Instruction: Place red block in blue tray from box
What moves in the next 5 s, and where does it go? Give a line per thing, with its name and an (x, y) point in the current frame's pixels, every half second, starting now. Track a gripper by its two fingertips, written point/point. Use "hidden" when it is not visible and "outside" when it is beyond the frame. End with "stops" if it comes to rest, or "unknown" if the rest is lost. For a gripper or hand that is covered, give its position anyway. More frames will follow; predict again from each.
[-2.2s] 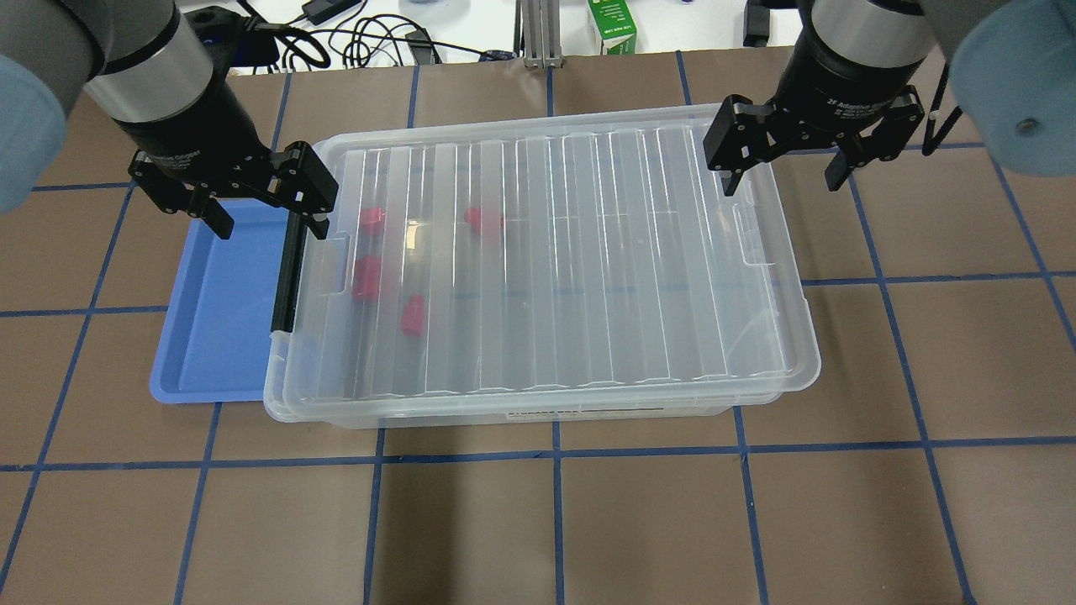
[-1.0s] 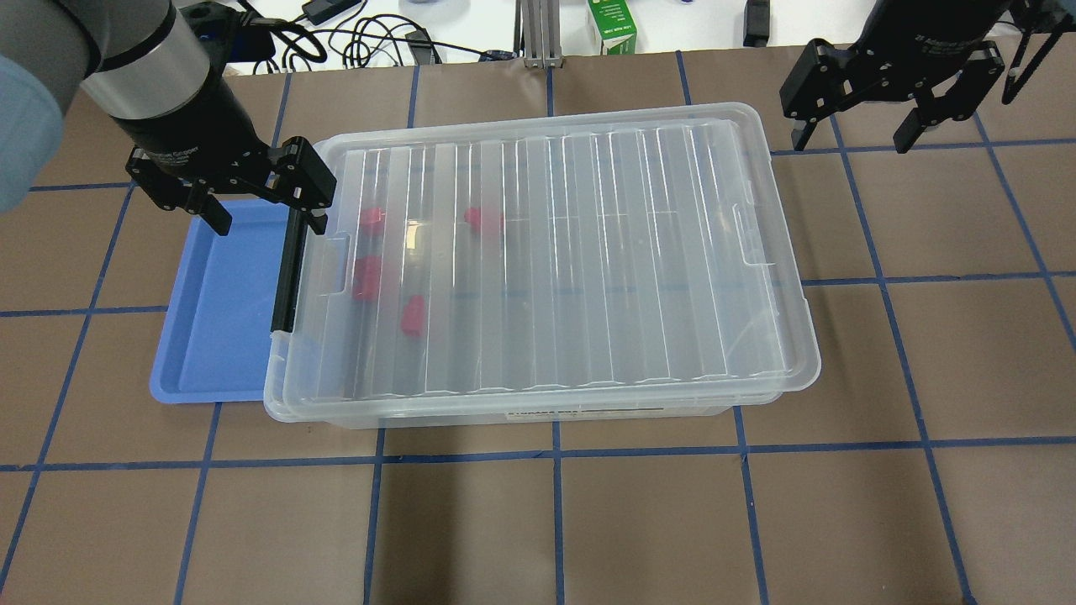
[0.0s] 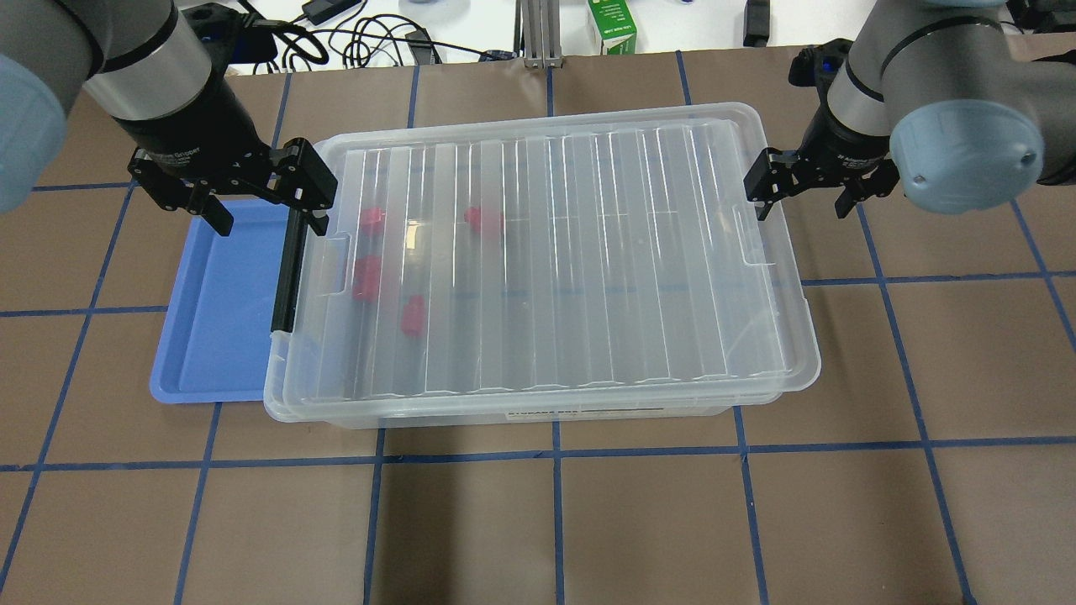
clear plastic box lid: (545, 255) (545, 255) (546, 255) (568, 254) (597, 252) (646, 248) (688, 247) (715, 247) (722, 247) stops
robot's left gripper: (233, 226)/(320, 225) (233, 226)/(320, 225) (233, 226)/(320, 226) (232, 226)/(319, 225) (233, 225)/(320, 225) (233, 220)/(320, 218) (237, 215)/(322, 214) (262, 229)/(341, 227) (304, 264)/(364, 262) (338, 289)/(386, 288) (356, 302)/(401, 302)
robot's right gripper: (762, 212)/(836, 211) (760, 217)/(831, 214) (770, 214)/(840, 209) (796, 209)/(865, 204) (831, 206)/(902, 202) (872, 204)/(944, 202) (905, 205)/(978, 205) (932, 207)/(1006, 208) (941, 207)/(1016, 208) (943, 204)/(1017, 206) (958, 161)/(1039, 160)

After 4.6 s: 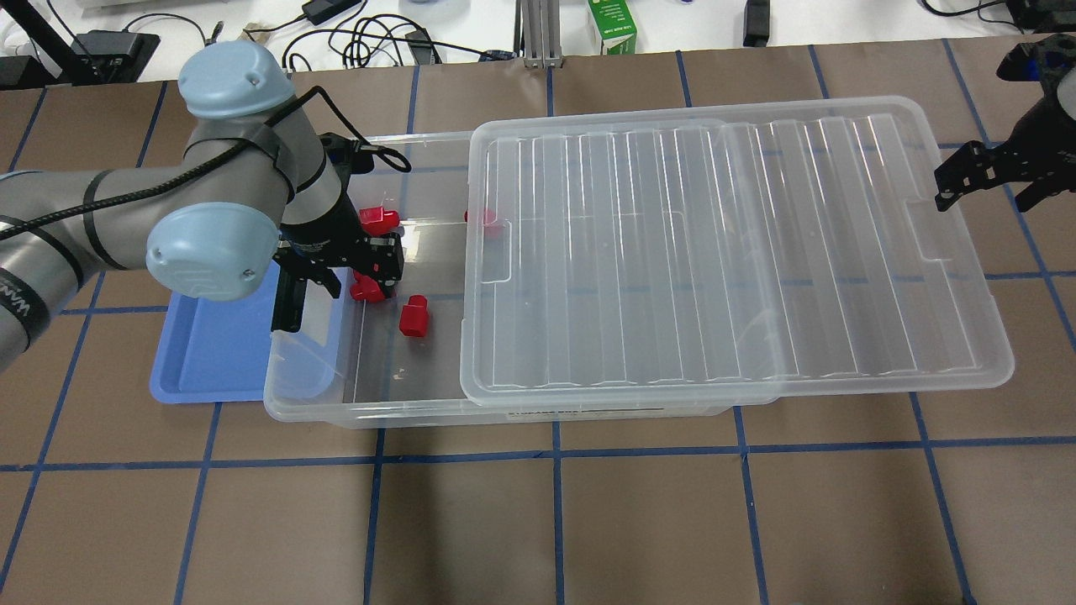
red block: (414, 316) (414, 316) (414, 316) (414, 316) (414, 316) (413, 316) (405, 306) (386, 271) (345, 224) (283, 235) (220, 246)
robot's left gripper: (341, 291)/(388, 290) (358, 303)/(402, 303) (373, 305)/(416, 304) (382, 308)/(423, 307) (388, 314)/(428, 313) (393, 317)/(428, 316) (399, 309)/(421, 308) (381, 270)/(405, 268) (328, 222)/(355, 220) (204, 217)/(232, 214) (177, 245)/(202, 244)
robot's right gripper: (943, 202)/(1018, 203) (962, 157)/(1044, 156) (996, 163)/outside (931, 160)/(1031, 163) (809, 165)/(908, 175) (768, 169)/(864, 174) (765, 172)/(861, 177) (767, 163)/(862, 167) stops

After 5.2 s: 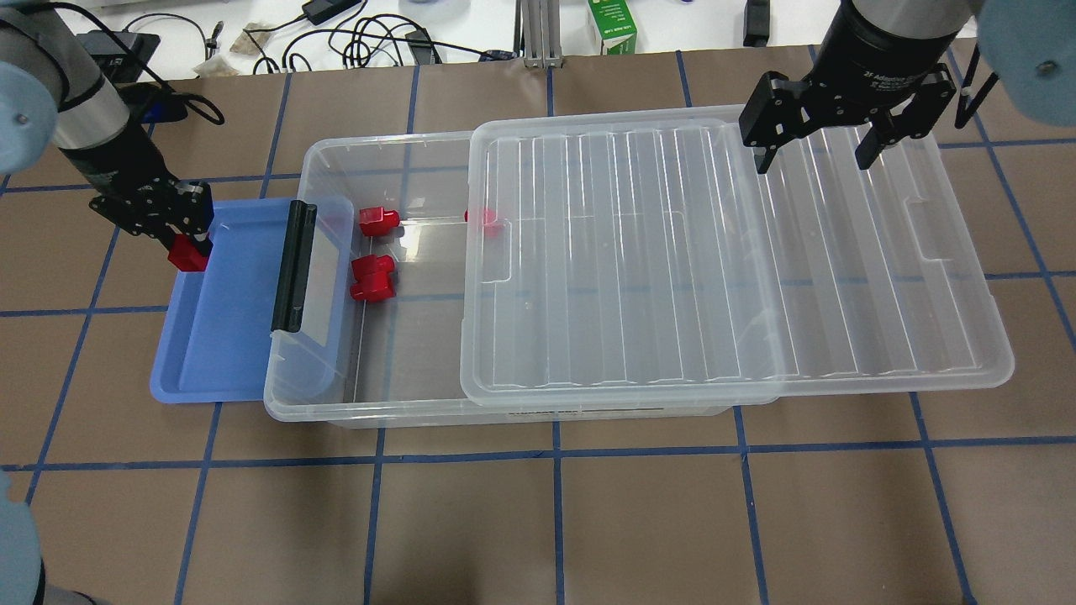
clear plastic box lid: (725, 247) (725, 247) (725, 247) (725, 247) (725, 247) (707, 247) (677, 247) (630, 249) (575, 253) (547, 255) (541, 255)
red block: (188, 252) (239, 297) (247, 302) (251, 302) stops
robot's left gripper: (202, 267)/(225, 266) (235, 296)/(256, 296) (242, 302)/(262, 302) (246, 301)/(266, 301) (231, 296)/(274, 296) (199, 264)/(256, 265) (151, 232)/(217, 234) (129, 212)/(209, 216) (190, 220)/(276, 222) (218, 234)/(305, 236) (239, 247)/(326, 248)
robot's right gripper: (764, 164)/(856, 161) (838, 146)/(932, 143) (976, 151)/(1069, 142) (1012, 212)/outside (990, 237)/(1064, 231) (969, 248)/(1044, 248) (932, 245)/(1006, 249) (878, 237)/(952, 242) (818, 226)/(891, 232) (793, 228)/(865, 231) (787, 218)/(860, 219)

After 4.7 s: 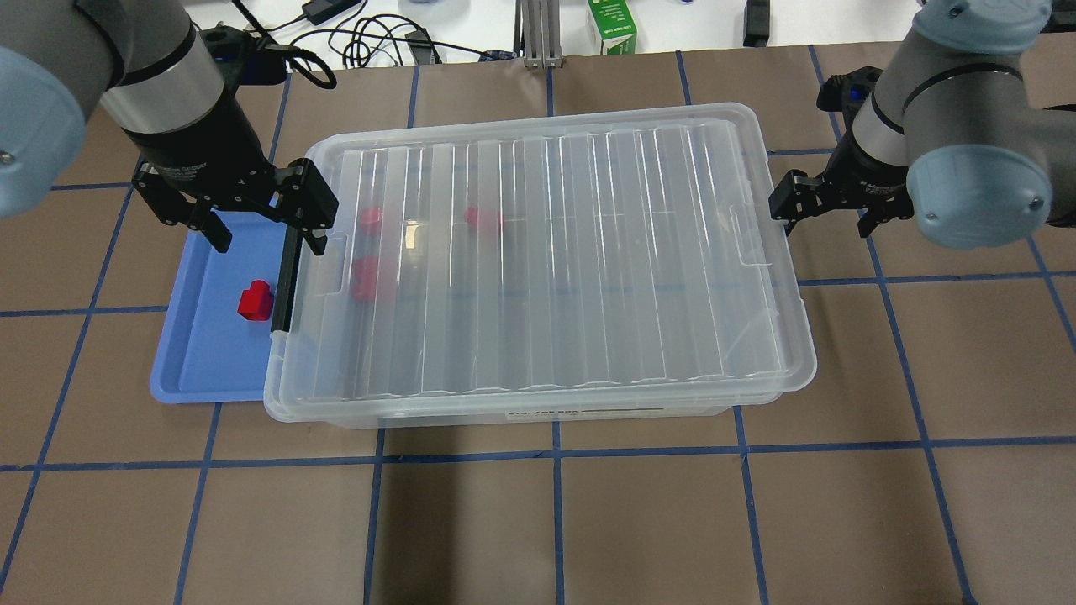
robot's right gripper: (786, 228)/(859, 230) (795, 199)/(870, 199) (838, 173)/(930, 173) (833, 193)/(933, 195) (748, 212)/(845, 210) (735, 199)/(831, 198) (727, 187)/(821, 187) stops

